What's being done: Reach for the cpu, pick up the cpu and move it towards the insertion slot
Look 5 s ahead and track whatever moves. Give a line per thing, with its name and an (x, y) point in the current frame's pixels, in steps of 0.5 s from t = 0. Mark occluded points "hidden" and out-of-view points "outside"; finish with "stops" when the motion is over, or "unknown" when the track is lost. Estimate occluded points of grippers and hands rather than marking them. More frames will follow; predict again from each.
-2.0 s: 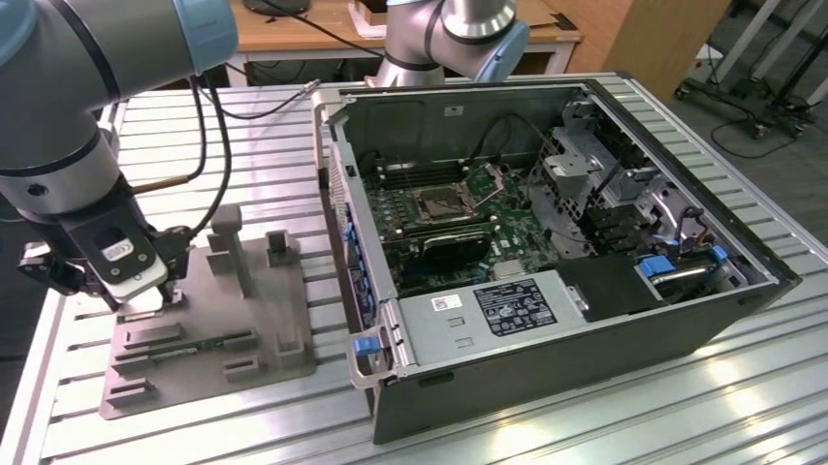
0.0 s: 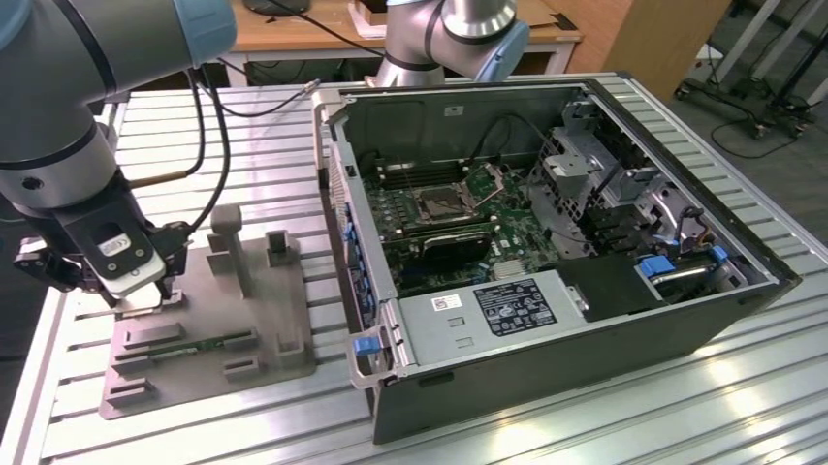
silver square CPU: (140, 296) (139, 295) (139, 294) (138, 292) (136, 290) (135, 288) (133, 286) (132, 284) stops

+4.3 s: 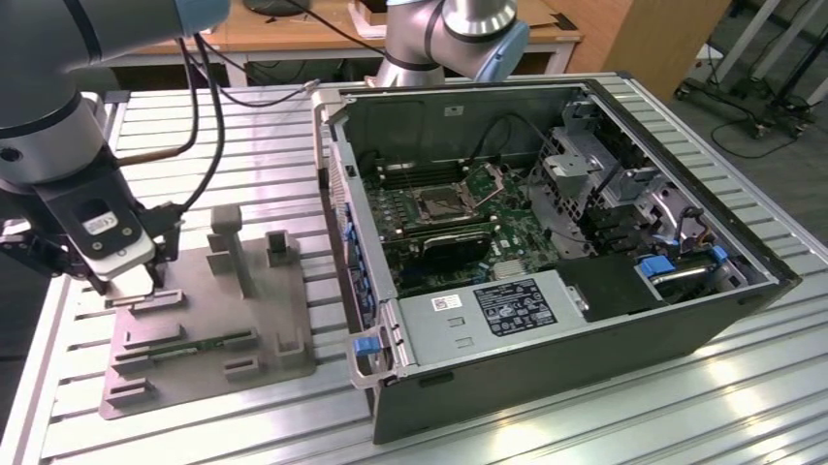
silver square CPU: (131, 283) (129, 282) (128, 279) (127, 278) (126, 277) (124, 275) (123, 273) (122, 271) (121, 269) stops

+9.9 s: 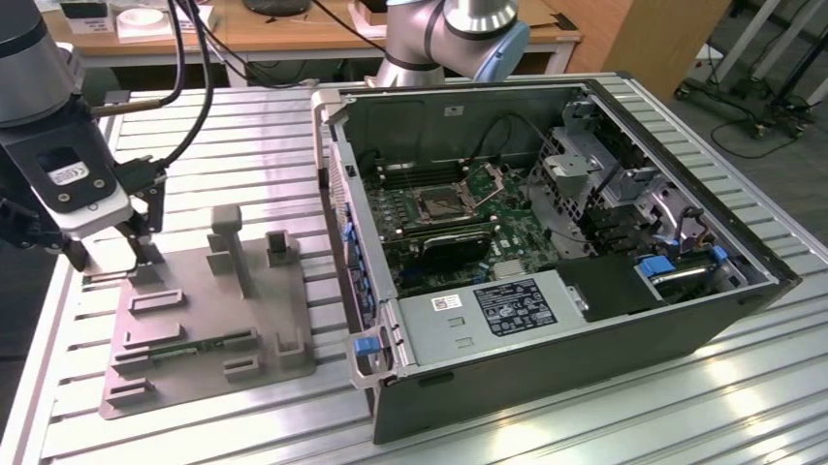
silver square CPU: (110, 253) (109, 251) (108, 250) (107, 248) (106, 247) (105, 245) (104, 244) stops

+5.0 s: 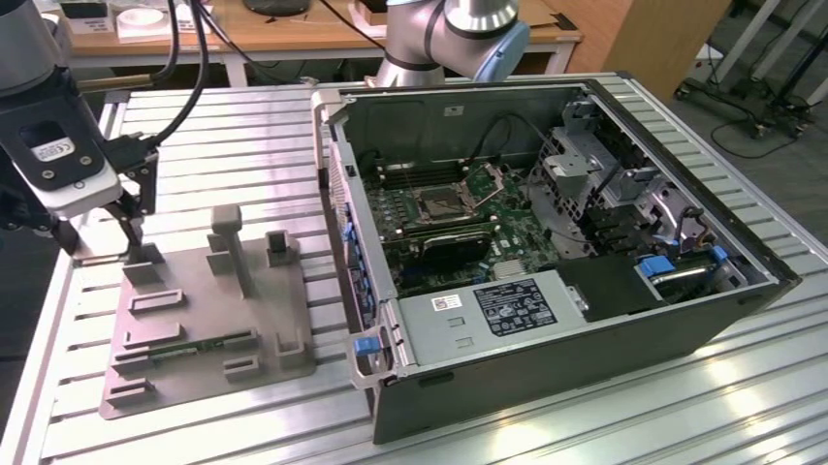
silver square CPU: (101, 239) (100, 238) (99, 235) (97, 234) (96, 232) (95, 231) (95, 229) (94, 227) stops

